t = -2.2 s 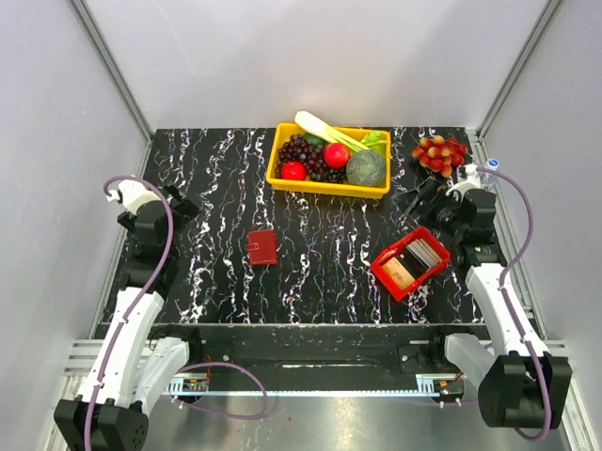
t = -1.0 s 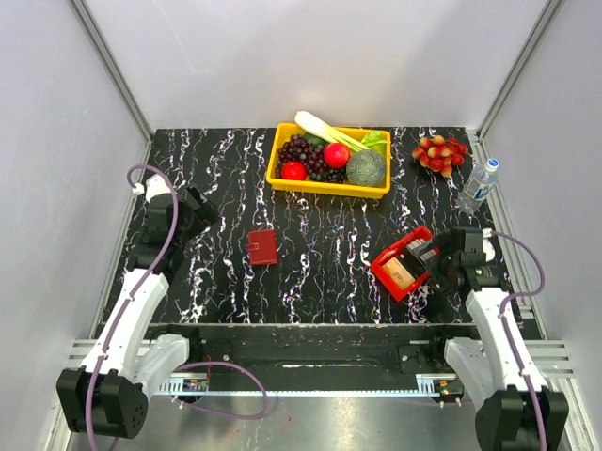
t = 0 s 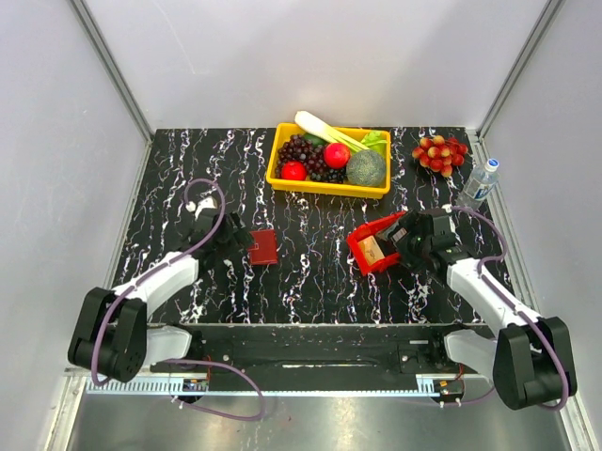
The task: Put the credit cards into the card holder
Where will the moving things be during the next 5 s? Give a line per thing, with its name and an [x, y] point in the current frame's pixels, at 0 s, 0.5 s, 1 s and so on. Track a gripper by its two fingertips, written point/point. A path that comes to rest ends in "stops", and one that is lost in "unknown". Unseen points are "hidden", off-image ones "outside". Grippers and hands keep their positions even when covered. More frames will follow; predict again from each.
red leather card holder: [262, 247] [268, 245] [276, 250] [285, 260] [285, 260] [315, 243] [301, 262] [299, 267] [298, 266] [294, 266] [291, 267]
black credit card: [388, 241] [385, 247] [352, 248] [299, 247] [298, 253] hidden hidden [281, 272] [300, 263] [307, 259] [302, 260]
left gripper: [254, 243]/[236, 215] [260, 244]/[246, 224] [267, 250]/[254, 233] [274, 261]/[260, 240] [277, 261]/[261, 241] [261, 254]/[245, 228] [237, 250]/[221, 226] [241, 257]/[225, 231] [268, 263]/[252, 235] [278, 265]/[265, 236] [272, 264]/[263, 235]
right gripper: [384, 234]/[394, 247] [378, 245]/[387, 253] [347, 248]/[354, 255] [299, 245]/[302, 253] [297, 251]/[301, 258] [312, 236]/[317, 247] [280, 266]/[287, 272] [279, 268]/[286, 275] [300, 258]/[304, 268] [308, 254]/[311, 265] [302, 254]/[307, 265]

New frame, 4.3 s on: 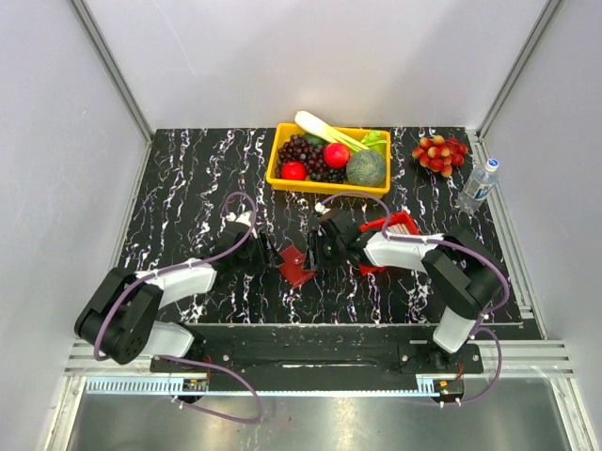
black credit card: [309, 259] [304, 260] [298, 260] [296, 258] [296, 259] [301, 260] [308, 261] [313, 262] [317, 262] [313, 263] [307, 266]
left gripper: [280, 266]/[265, 237] [274, 264]/[264, 235] [268, 263]/[263, 234] [273, 263]/[267, 236] [277, 263]/[273, 238] [281, 261]/[276, 238] [286, 257]/[279, 237] [290, 256]/[282, 237] [294, 256]/[285, 238] [290, 256]/[281, 239] [281, 256]/[275, 241]
right gripper: [309, 255]/[312, 265] [304, 254]/[308, 265] [298, 253]/[304, 265] [294, 253]/[301, 264] [294, 254]/[300, 265] [300, 256]/[305, 266] [308, 257]/[313, 267] [315, 258]/[319, 268] [322, 258]/[325, 269] [318, 258]/[321, 270] [312, 258]/[316, 271]

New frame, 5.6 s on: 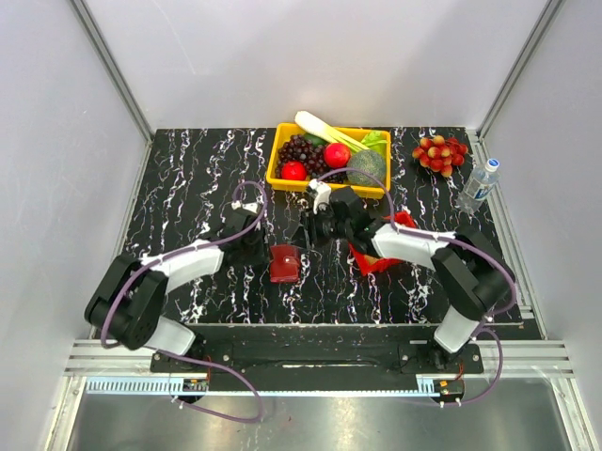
black credit card: [300, 237] [293, 247] [292, 250] [298, 251] [303, 252] [306, 254] [308, 258] [308, 265] [307, 271] hidden hidden
left gripper: [269, 262]/[267, 242] [273, 274]/[266, 245] [277, 273]/[268, 245] [281, 267]/[273, 242] [283, 263]/[277, 241] [283, 262]/[277, 241] [283, 260]/[277, 241] [279, 260]/[275, 242] [276, 260]/[273, 243] [281, 260]/[280, 235] [302, 254]/[299, 221]
right gripper: [303, 232]/[308, 243] [294, 239]/[301, 249] [293, 241]/[301, 251] [298, 243]/[306, 253] [302, 243]/[311, 254] [306, 245]/[314, 256] [310, 249]/[317, 260] [310, 257]/[317, 268] [310, 264]/[318, 275] [339, 251]/[349, 261] [379, 242]/[389, 249]

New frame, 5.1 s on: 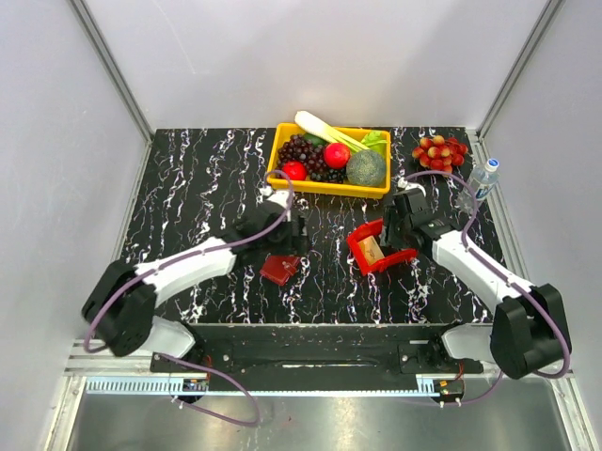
left gripper: [305, 253]/[302, 219] [328, 257]/[327, 223] [348, 260]/[349, 226] stops
right gripper: [385, 241]/[395, 247] [377, 242]/[393, 247] [371, 242]/[391, 247] [368, 239]/[390, 244] [366, 236]/[388, 242] [369, 236]/[391, 241] [373, 236]/[394, 241] [376, 235]/[395, 239] stops

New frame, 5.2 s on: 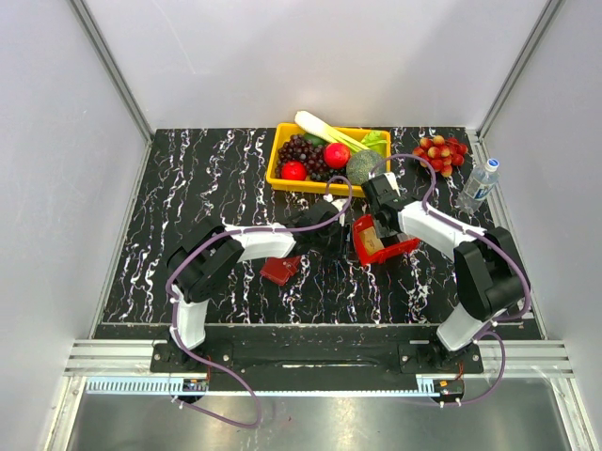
left gripper: [348, 258]/[348, 225] [352, 258]/[351, 224] [356, 257]/[354, 221] [359, 249]/[356, 215] [362, 244]/[357, 214] [363, 244]/[358, 216] [363, 244]/[359, 220] stops

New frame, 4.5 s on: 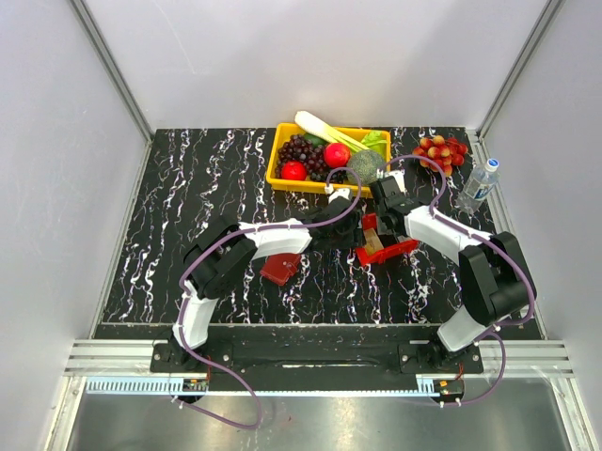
left gripper: [363, 244]/[360, 224] [364, 245]/[361, 224] [364, 245]/[361, 225] [364, 245]/[361, 225] [364, 245]/[361, 225] [365, 245]/[361, 225] [365, 244]/[361, 225] [365, 244]/[361, 225] [365, 244]/[361, 225] [363, 243]/[359, 217] [337, 245]/[334, 211]
right gripper: [381, 232]/[397, 237] [379, 234]/[395, 238] [383, 230]/[399, 236] [380, 232]/[396, 237] [379, 233]/[396, 238] [382, 233]/[397, 238] [382, 234]/[395, 239] [381, 236]/[393, 240] [380, 237]/[391, 240] [383, 234]/[392, 236] [378, 227]/[385, 231]

